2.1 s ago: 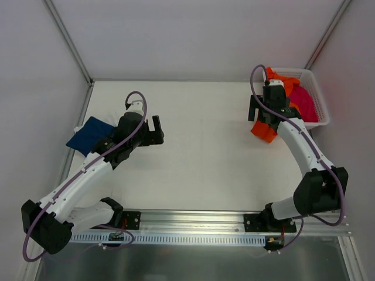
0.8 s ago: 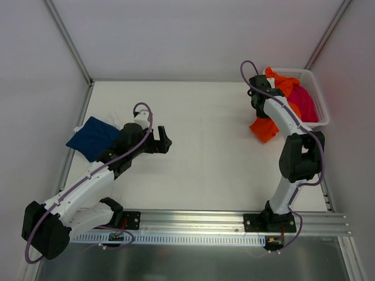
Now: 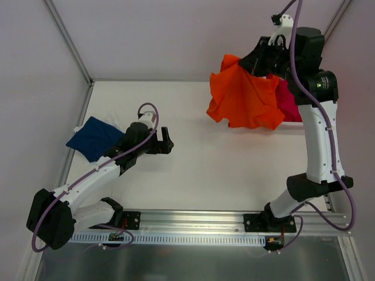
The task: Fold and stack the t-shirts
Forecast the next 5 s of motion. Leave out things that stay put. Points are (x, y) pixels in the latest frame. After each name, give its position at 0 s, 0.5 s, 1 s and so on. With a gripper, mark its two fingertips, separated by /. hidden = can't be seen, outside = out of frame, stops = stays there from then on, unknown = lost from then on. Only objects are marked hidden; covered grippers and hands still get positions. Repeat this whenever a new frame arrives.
orange t-shirt: (245, 97) (195, 105) (203, 120) (214, 136) (221, 141) stops
robot's left gripper: (154, 142)/(173, 143) (154, 142)/(173, 142) (152, 143)/(171, 142) (151, 143)/(170, 142) (160, 140)/(179, 139) (169, 141)/(186, 140) (177, 136)/(190, 135) (178, 141)/(187, 140) (178, 140)/(185, 139) (182, 141)/(182, 141) (179, 136)/(180, 136)
robot's right gripper: (240, 63)/(240, 63) (215, 24)/(215, 24) (230, 67)/(230, 67) (259, 139)/(259, 139) (269, 150)/(290, 155) (240, 132)/(259, 134) (229, 129)/(245, 129) (229, 129)/(244, 129) (228, 134)/(244, 134) (231, 131)/(239, 132) (236, 136)/(236, 136)

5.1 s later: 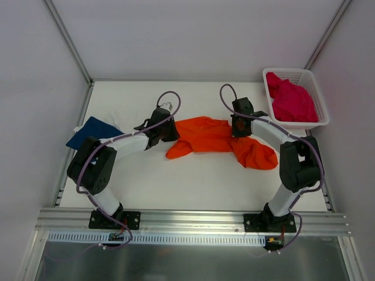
orange t-shirt: (223, 142) (217, 136) (212, 132) (210, 139) (213, 149) (221, 160) stops
robot's left gripper: (179, 135)/(179, 135) (165, 114)/(166, 114) (141, 106)/(142, 106) (130, 107)/(131, 107) (170, 81)/(171, 81) (206, 97)/(206, 97) (201, 95)/(219, 99) (160, 138)/(179, 134) (154, 160)/(172, 153) (150, 163)/(168, 156) (151, 162)/(168, 156)
robot's right gripper: (236, 136)/(236, 136) (257, 108)/(257, 108) (279, 108)/(279, 108) (296, 108)/(296, 108) (288, 123)/(288, 123) (283, 139)/(283, 139) (266, 138)/(289, 144) (234, 126)/(253, 127) (223, 125)/(240, 126) (219, 129)/(235, 130) (218, 128)/(235, 129)

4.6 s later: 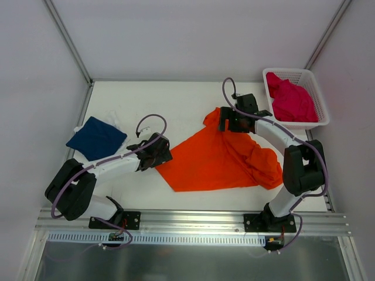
orange t-shirt: (220, 160) (220, 160) (220, 160) (220, 160) (220, 161) (220, 162) (220, 162) (220, 156) (217, 144) (224, 144) (225, 149)
robot's left gripper: (149, 164)/(168, 157) (154, 161)/(166, 157) (162, 159)/(162, 159) (162, 159)/(162, 159) (161, 160)/(162, 160) (160, 162)/(161, 162) (159, 162)/(160, 162) (160, 147)/(161, 147) (159, 123)/(160, 122) (153, 117)/(154, 117) (136, 113)/(137, 114)
robot's right gripper: (219, 129)/(235, 130) (219, 128)/(235, 129) (219, 119)/(235, 120) (214, 110)/(228, 112) (214, 112)/(221, 112) (220, 116)/(221, 116) (222, 117)/(222, 117) (234, 108)/(234, 108) (248, 103)/(248, 103) (284, 110)/(284, 110) (320, 105)/(320, 105)

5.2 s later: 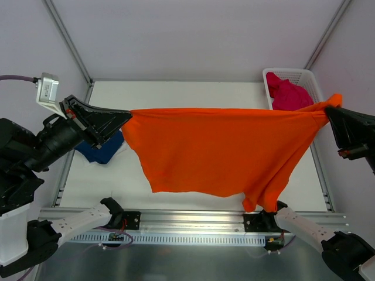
orange t-shirt: (223, 150) (212, 159) (200, 154) (196, 141) (193, 135) (193, 135) (193, 135) (193, 135) (193, 136) (191, 139) (190, 140)
robot's left gripper: (131, 111)/(132, 111) (143, 108)/(144, 109) (154, 105)/(155, 105) (144, 97)/(145, 97) (136, 86)/(155, 80) (162, 107)/(162, 106) (165, 139)/(165, 139) (164, 155)/(164, 155) (162, 161)/(162, 161) (157, 166)/(157, 166) (153, 165)/(154, 164)
robot's right gripper: (330, 104)/(330, 104) (290, 108)/(290, 108) (250, 102)/(250, 102) (226, 87)/(226, 87) (222, 83)/(238, 82) (239, 89)/(239, 89) (239, 117)/(239, 117) (243, 117)/(243, 117) (242, 118)/(242, 118) (248, 117)/(248, 117) (244, 116)/(244, 116)

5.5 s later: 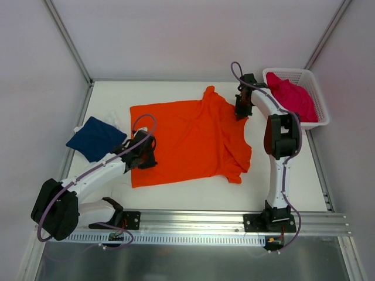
orange t-shirt: (190, 140) (191, 140) (191, 139) (192, 139) (193, 140) (194, 140) (193, 141) (193, 141) (193, 141) (193, 141) (191, 148)
robot's left gripper: (154, 164)/(155, 164) (154, 175)/(154, 175) (156, 173)/(157, 173) (155, 175)/(156, 174) (153, 177)/(153, 177) (152, 177)/(153, 176) (150, 156)/(151, 156) (161, 146)/(161, 146) (166, 152)/(166, 152) (166, 152)/(166, 152) (162, 157)/(163, 157)
robot's right gripper: (238, 120)/(238, 120) (236, 117)/(236, 117) (239, 121)/(239, 121) (245, 119)/(245, 119) (250, 115)/(250, 115) (250, 114)/(250, 114) (254, 110)/(254, 110) (236, 117)/(236, 117) (232, 137)/(232, 137) (230, 151)/(230, 151) (224, 162)/(224, 162)

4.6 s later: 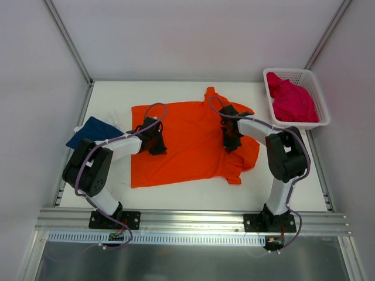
orange t-shirt: (193, 141) (190, 149) (189, 155) (191, 160) (192, 161) (192, 161) (192, 161) (192, 161) stops
robot's left gripper: (166, 152)/(166, 152) (161, 159)/(161, 158) (156, 164)/(156, 164) (146, 161)/(158, 158) (148, 141)/(167, 137) (154, 142)/(172, 138) (154, 144)/(172, 140) (153, 146)/(172, 143) (152, 149)/(171, 146) (151, 153)/(170, 149) (152, 154)/(170, 151)
robot's right gripper: (228, 152)/(228, 152) (224, 164)/(224, 164) (225, 174)/(225, 174) (235, 178)/(237, 178) (231, 122)/(250, 124) (229, 105)/(243, 108) (214, 103)/(225, 107) (215, 110)/(215, 110) (211, 108)/(211, 108) (208, 122)/(208, 122) (197, 144)/(213, 140)

